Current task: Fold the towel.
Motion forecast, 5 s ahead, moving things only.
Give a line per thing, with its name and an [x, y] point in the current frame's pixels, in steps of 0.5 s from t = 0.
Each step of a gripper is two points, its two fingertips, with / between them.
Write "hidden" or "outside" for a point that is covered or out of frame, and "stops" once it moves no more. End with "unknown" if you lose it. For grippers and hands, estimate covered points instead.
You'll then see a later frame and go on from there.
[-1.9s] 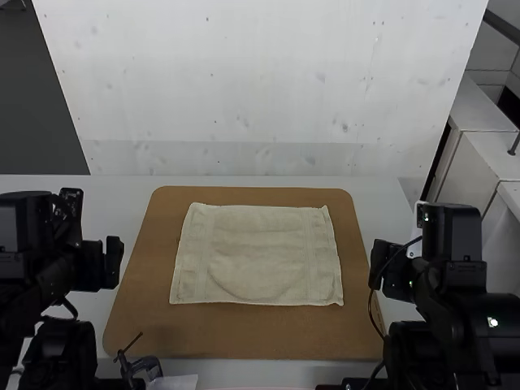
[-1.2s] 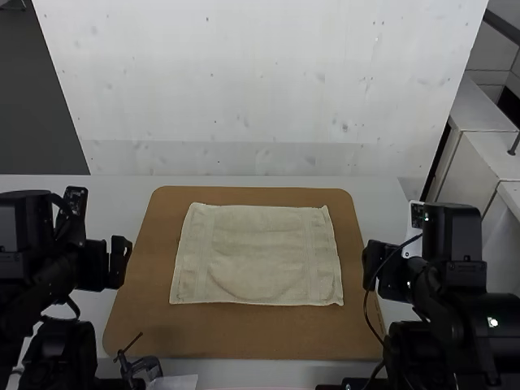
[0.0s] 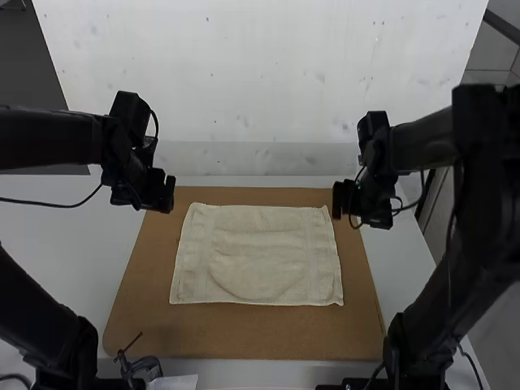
beige towel: [257, 255] [257, 255] [257, 255] [257, 255] [257, 255] [257, 255] [261, 240] [265, 227] [266, 234] [266, 246] [267, 257]
left gripper: [149, 199]/[169, 203] [148, 201]/[170, 204] [147, 202]/[170, 206] [166, 205]/[189, 210] [184, 208]/[195, 211] [189, 211]/[192, 212] [190, 196]/[193, 197] [190, 186]/[193, 187] [191, 201]/[194, 202] [184, 219]/[187, 220] [180, 250]/[184, 251]
right gripper: [338, 213]/[357, 218] [329, 215]/[342, 218] [319, 217]/[327, 218] [316, 218]/[320, 219] [317, 219]/[320, 219] [317, 219]/[320, 219] [319, 194]/[322, 194] [322, 183]/[326, 184] [330, 199]/[333, 200] [336, 221]/[339, 222] [338, 232]/[341, 232]

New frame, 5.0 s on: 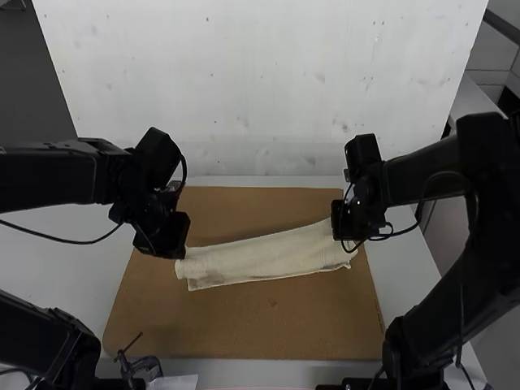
beige towel: [267, 257] [269, 258] [270, 257] [270, 259] [270, 260] [270, 260] [277, 259] [308, 256] [321, 252] [302, 251] [292, 251]
left gripper: [180, 250]/[184, 251] [185, 260]/[188, 261] [189, 253]/[193, 254] [191, 251]/[194, 252] [171, 228]/[194, 231] [164, 206]/[190, 203] [161, 204]/[187, 201] [159, 207]/[185, 203] [155, 214]/[181, 212] [147, 217]/[173, 214] [144, 220]/[171, 217]
right gripper: [338, 232]/[341, 232] [337, 236]/[340, 236] [334, 236]/[338, 237] [333, 238]/[336, 238] [332, 243]/[348, 245] [333, 251]/[350, 256] [345, 252]/[349, 254] [379, 251]/[382, 252] [380, 238]/[384, 239] [316, 229]/[319, 229] [284, 234]/[287, 234]

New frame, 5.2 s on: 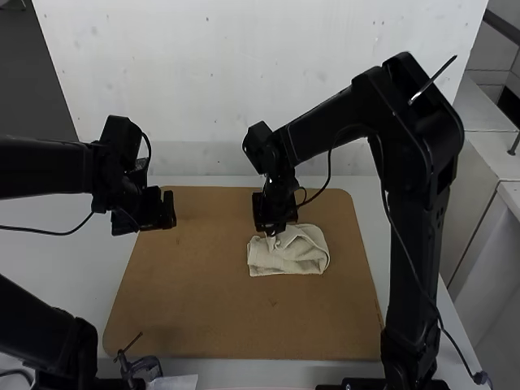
left gripper: [143, 222]/[170, 219] [143, 230]/[170, 227] [147, 231]/[173, 229] [147, 231]/[173, 229] [147, 231]/[173, 230] [147, 232]/[173, 231] [145, 230]/[171, 227] [139, 230]/[167, 228] [122, 210]/[153, 208] [105, 196]/[139, 194] [89, 211]/[125, 203]
right gripper: [271, 236]/[275, 236] [262, 232]/[266, 232] [274, 210]/[278, 210] [269, 242]/[272, 242] [260, 247]/[264, 247] [251, 245]/[256, 245] [257, 182]/[279, 183] [333, 189]/[357, 197] [353, 199]/[380, 207] [369, 207]/[397, 216] [368, 206]/[397, 217]

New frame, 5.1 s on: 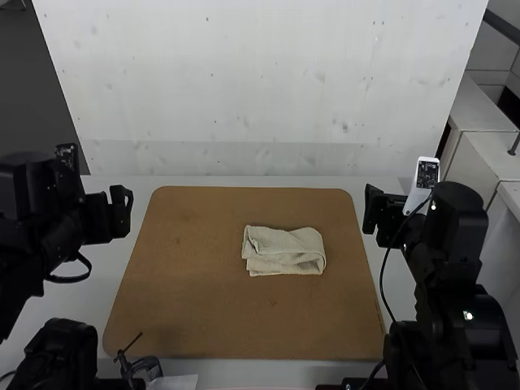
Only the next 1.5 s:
left gripper: [86, 214]/[122, 205] [78, 226]/[112, 214] [77, 245]/[111, 238] [80, 246]/[115, 243]
right gripper: [367, 206]/[397, 218] [365, 211]/[395, 222] [364, 222]/[394, 232] [366, 241]/[396, 249]

